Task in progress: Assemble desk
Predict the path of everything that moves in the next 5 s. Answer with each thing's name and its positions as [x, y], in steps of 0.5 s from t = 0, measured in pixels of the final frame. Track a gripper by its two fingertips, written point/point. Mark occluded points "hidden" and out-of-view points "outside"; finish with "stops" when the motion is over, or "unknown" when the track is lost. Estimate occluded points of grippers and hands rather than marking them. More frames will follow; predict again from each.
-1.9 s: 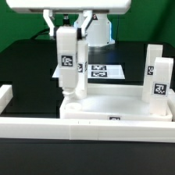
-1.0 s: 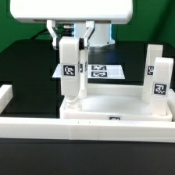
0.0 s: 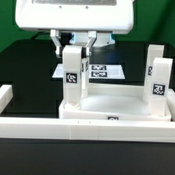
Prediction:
white desk leg: [72, 77] [72, 79] [71, 80] [71, 80] [71, 80] [71, 80] [71, 79] [69, 79] [72, 80] [74, 80] [77, 80]
white desk top with attached legs: [116, 104] [114, 104] [113, 104] [113, 104] [113, 104] [113, 104] [113, 104] [113, 104] [116, 104] [119, 104] [121, 104]
gripper: [64, 56]/[80, 57] [63, 60]/[79, 61] [56, 59]/[87, 61] [51, 51]/[88, 53] [51, 52]/[88, 53] [57, 62]/[92, 61] [52, 63]/[88, 62] [61, 63]/[77, 62] [61, 62]/[77, 63] [62, 62]/[75, 64] [69, 62]/[75, 65]

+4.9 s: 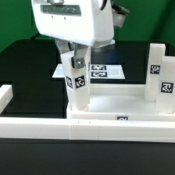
white desk leg: [75, 80] [81, 81] [81, 82] [81, 82] [81, 82] [81, 82] [79, 81] [79, 82] [79, 83] [79, 84] [79, 84]
gripper: [68, 62]/[76, 65] [69, 62]/[74, 66] [65, 62]/[86, 68] [62, 63]/[94, 66] [60, 66]/[96, 67] [66, 67]/[90, 66] [70, 67]/[86, 67] [71, 66]/[85, 68] [73, 67]/[82, 70] [76, 67]/[82, 71] [72, 66]/[93, 73]

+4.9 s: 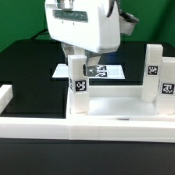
gripper: [72, 66]/[90, 73] [67, 68]/[98, 72] [62, 70]/[98, 71] [61, 71]/[94, 69] [70, 70]/[86, 69] [70, 70]/[86, 70] [71, 70]/[85, 72] [75, 70]/[84, 73] [69, 68]/[92, 74] [65, 70]/[99, 73] [62, 72]/[98, 71]

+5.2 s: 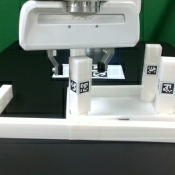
gripper: [62, 72]/[97, 70] [63, 73]/[90, 70] [70, 72]/[84, 71] [69, 71]/[85, 72] [73, 71]/[86, 74] [75, 71]/[86, 74] [65, 70]/[96, 74] [62, 72]/[97, 73] [60, 73]/[95, 71] [63, 73]/[89, 70] [69, 73]/[83, 71]

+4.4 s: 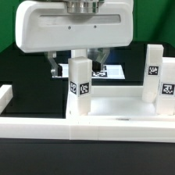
gripper: [61, 74]/[91, 70] [69, 73]/[83, 71] [69, 72]/[85, 72] [73, 71]/[87, 73] [75, 71]/[87, 74] [66, 70]/[95, 75] [62, 72]/[98, 73] [61, 74]/[96, 72] [63, 75]/[90, 70] [70, 73]/[83, 71] [69, 73]/[85, 72]

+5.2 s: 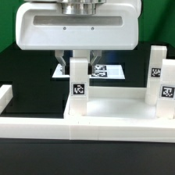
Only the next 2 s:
gripper: [69, 72]/[85, 72] [71, 71]/[86, 73] [71, 70]/[86, 73] [69, 66]/[95, 70] [76, 60]/[106, 64]

